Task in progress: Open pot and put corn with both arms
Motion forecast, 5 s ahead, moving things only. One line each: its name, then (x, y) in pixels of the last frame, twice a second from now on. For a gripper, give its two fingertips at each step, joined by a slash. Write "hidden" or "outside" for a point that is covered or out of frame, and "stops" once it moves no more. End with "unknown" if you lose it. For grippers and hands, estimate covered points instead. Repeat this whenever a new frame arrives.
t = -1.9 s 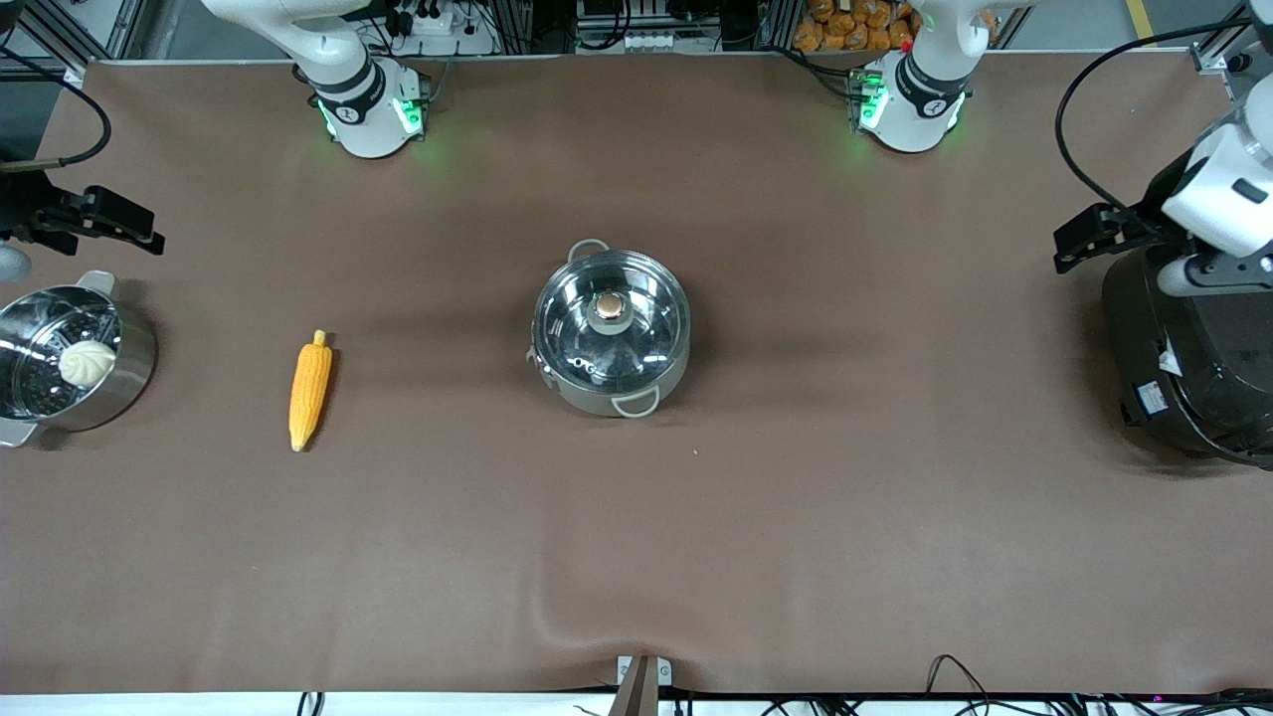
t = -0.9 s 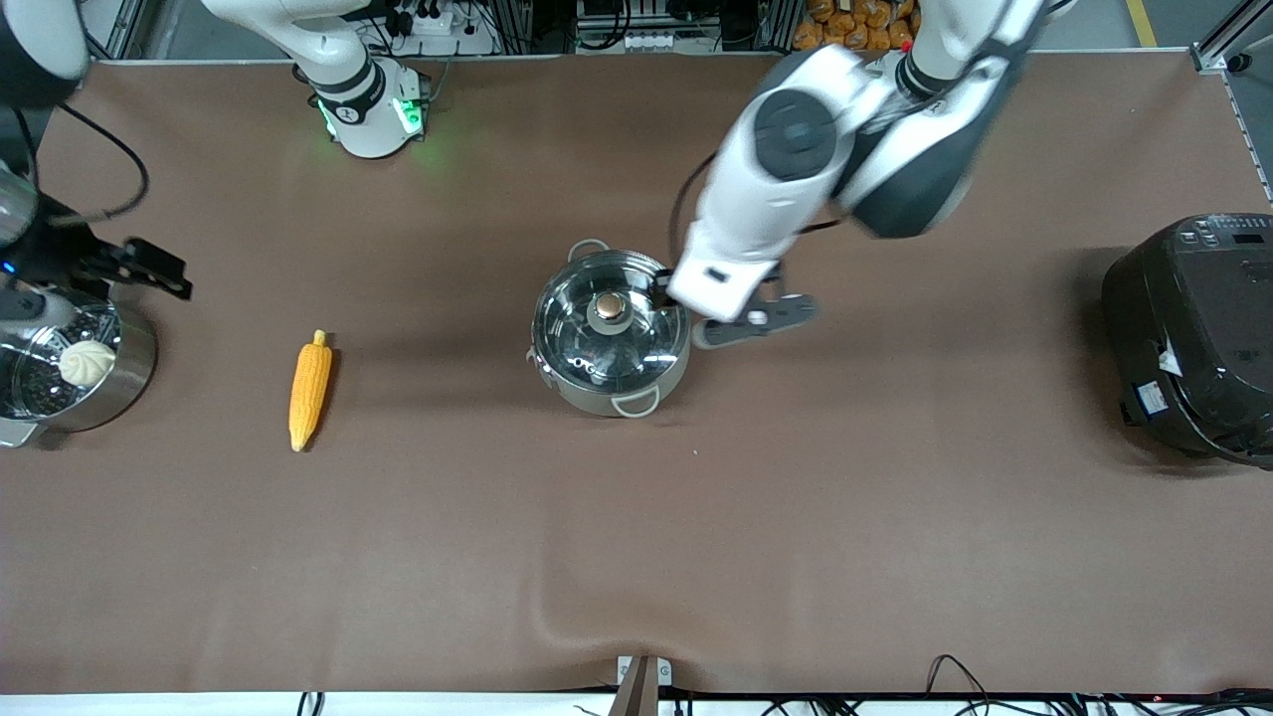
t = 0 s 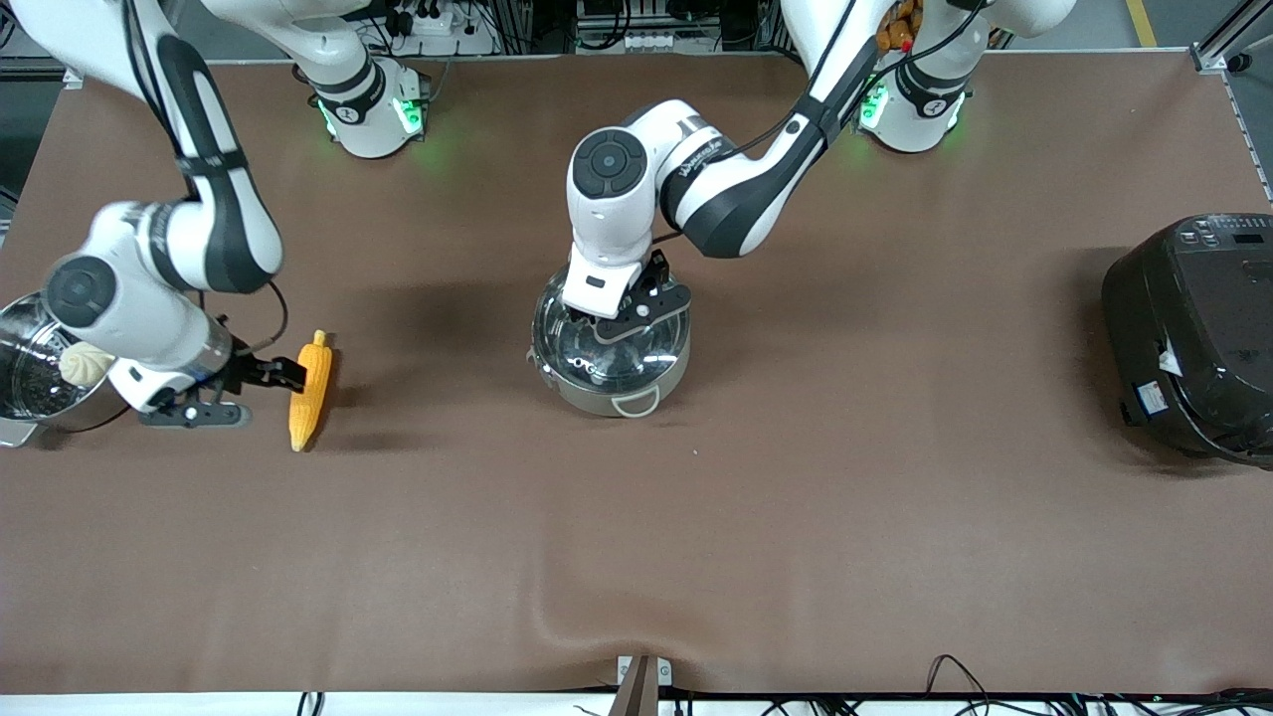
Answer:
yellow corn cob: (308, 390) (308, 390) (308, 390) (306, 390) (298, 392) (289, 393) (313, 379) (363, 358) (482, 341) (578, 330) (603, 328)
glass pot lid with knob: (611, 320) (611, 320) (611, 320) (611, 320) (611, 320) (611, 320) (692, 319) (811, 320) (887, 339) (937, 352) (925, 350)
robot's left gripper: (590, 317)/(639, 295) (591, 317)/(637, 296) (590, 317)/(635, 298) (593, 317)/(629, 301) (592, 315)/(626, 301) (593, 315)/(621, 303) (609, 298)/(639, 285) (816, 316)/(852, 304) (924, 350)/(956, 342) (929, 348)/(957, 341) (920, 344)/(946, 337)
robot's right gripper: (240, 389)/(298, 389) (266, 399)/(320, 397) (273, 394)/(325, 392) (279, 388)/(329, 386) (302, 385)/(326, 384) (288, 385)/(308, 384) (289, 388)/(311, 387) (360, 342)/(384, 343) (493, 302)/(517, 303) (575, 304)/(597, 306) (594, 300)/(615, 301)

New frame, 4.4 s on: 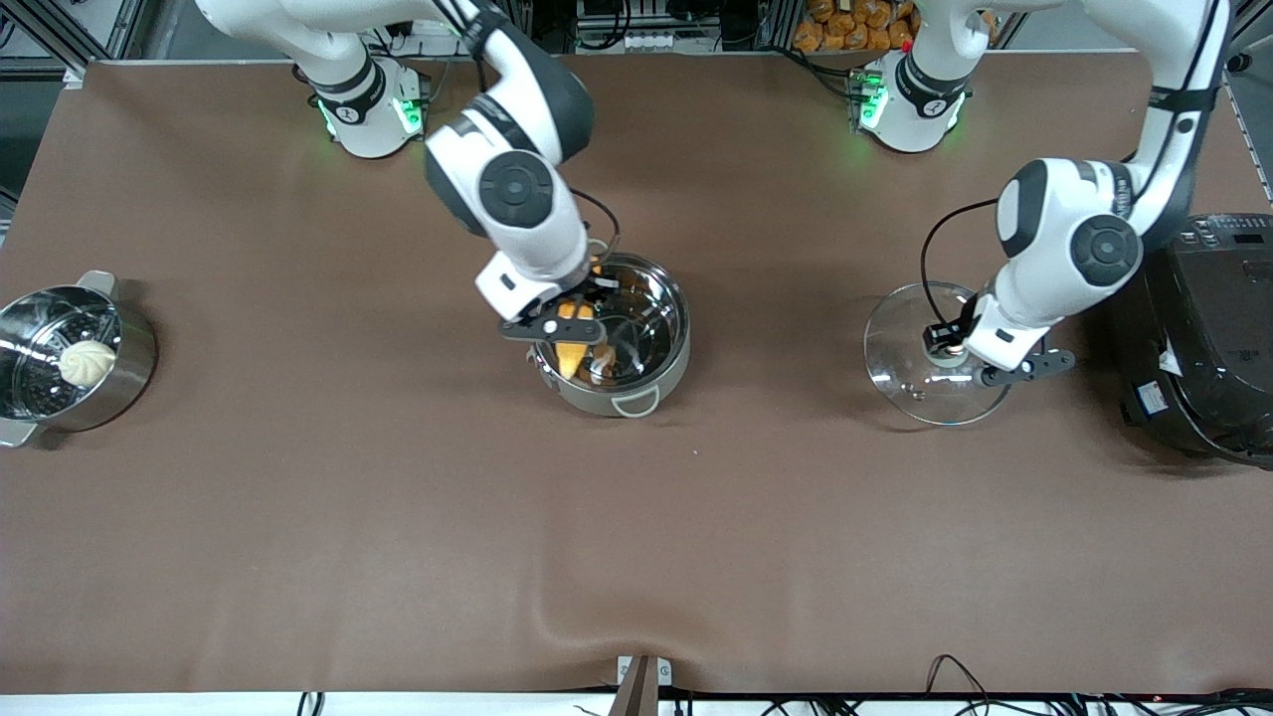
yellow corn cob: (575, 330) (601, 328) (613, 328) stops
robot's left gripper: (932, 348)/(960, 342) (920, 343)/(947, 337) (915, 346)/(941, 340) (919, 360)/(970, 349) (996, 348)/(1063, 335) (1056, 306)/(1136, 292) (1060, 280)/(1142, 271) (1064, 277)/(1146, 270) (1065, 272)/(1148, 265) (1066, 270)/(1148, 263) (1062, 262)/(1144, 255)
robot's right gripper: (568, 303)/(590, 304) (594, 299)/(615, 301) (602, 311)/(622, 312) (591, 317)/(636, 320) (539, 337)/(598, 349) (292, 328)/(360, 339) (107, 312)/(183, 315) (24, 304)/(108, 308) (56, 304)/(137, 308) (39, 302)/(120, 308) (83, 288)/(155, 292)

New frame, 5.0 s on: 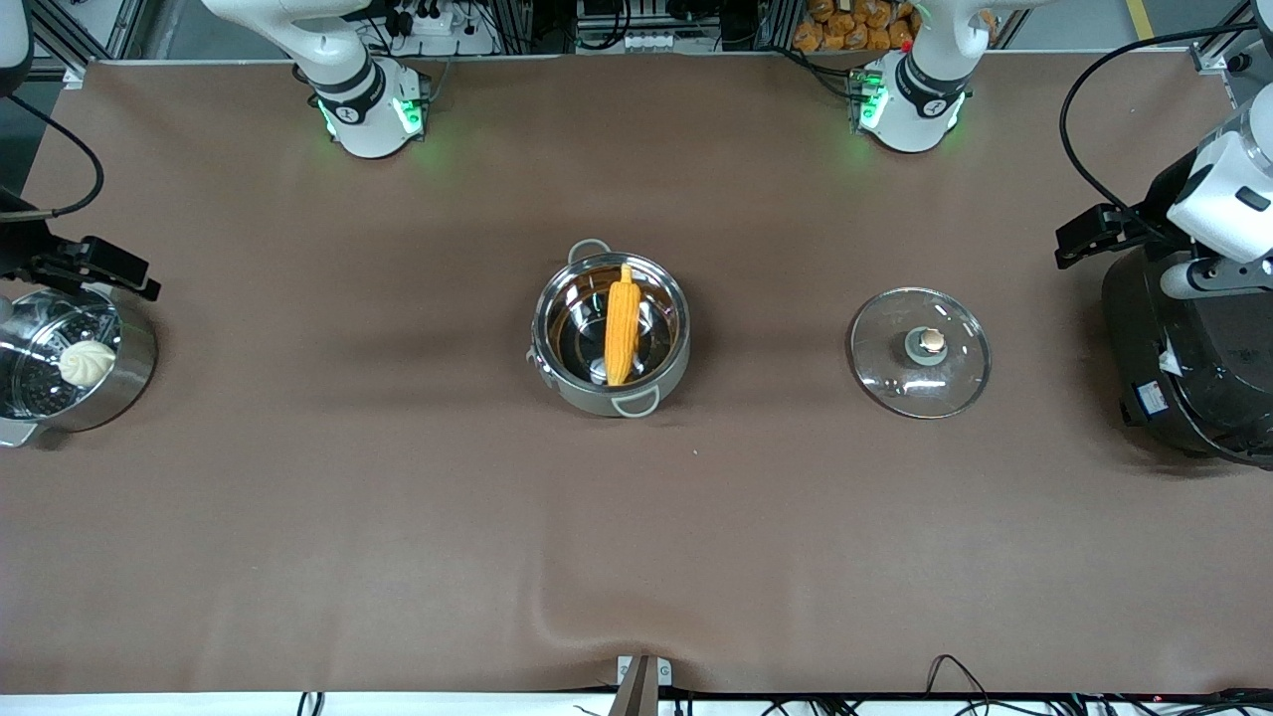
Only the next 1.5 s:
robot's right gripper: (80, 289)/(153, 293) (88, 270)/(160, 272) (70, 269)/(145, 273) (61, 270)/(139, 274)

